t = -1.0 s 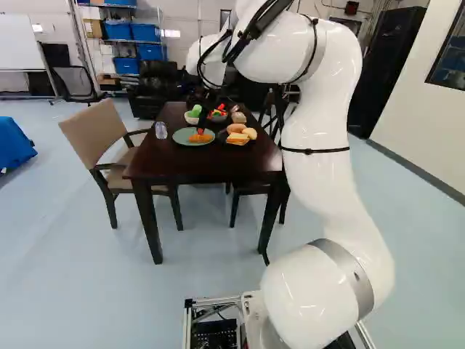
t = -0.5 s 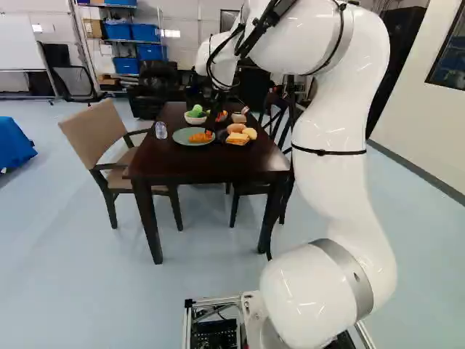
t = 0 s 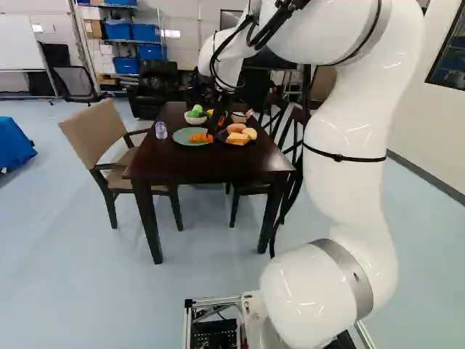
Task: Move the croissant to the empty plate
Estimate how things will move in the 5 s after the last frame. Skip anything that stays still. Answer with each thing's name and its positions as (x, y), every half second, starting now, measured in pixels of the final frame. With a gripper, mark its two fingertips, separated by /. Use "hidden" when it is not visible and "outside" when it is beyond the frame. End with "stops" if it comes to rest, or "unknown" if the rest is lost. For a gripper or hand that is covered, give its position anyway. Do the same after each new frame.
robot's right gripper: (211, 142)/(220, 126) (218, 147)/(227, 130) (228, 151)/(238, 134) (239, 155)/(251, 138) (244, 156)/(256, 139) (243, 157)/(257, 140) (242, 159)/(258, 142) (241, 161)/(260, 144) (240, 162)/(263, 147) (239, 162)/(266, 151) (239, 161)/(268, 155)

